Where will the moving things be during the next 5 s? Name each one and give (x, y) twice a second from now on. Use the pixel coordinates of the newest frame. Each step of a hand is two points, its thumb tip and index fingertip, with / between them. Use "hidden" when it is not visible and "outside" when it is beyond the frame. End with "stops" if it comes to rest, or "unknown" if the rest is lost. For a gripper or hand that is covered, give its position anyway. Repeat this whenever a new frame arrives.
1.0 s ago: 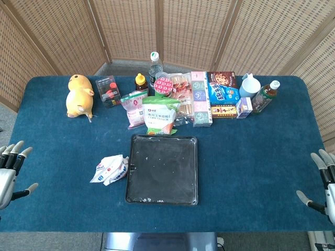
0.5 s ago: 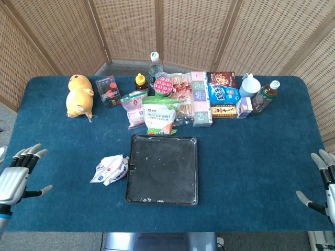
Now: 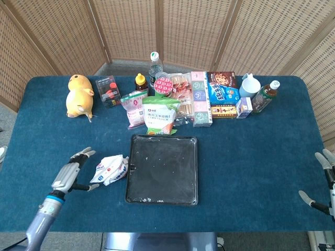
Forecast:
white printed pouch: (110, 169) (111, 169) (110, 165) (111, 163) (120, 163) (134, 158) (140, 153) (135, 150) (127, 151) (116, 155) (109, 158)
left robot hand: (98, 185)/(95, 152) (116, 183)/(113, 150) (108, 172)/(110, 154) (107, 169)/(112, 149) (115, 164)/(123, 147) (131, 156)/(141, 149) (134, 157)/(140, 151) (128, 155)/(133, 150) (119, 155)/(122, 144) (109, 160)/(111, 142) (106, 167)/(105, 146)

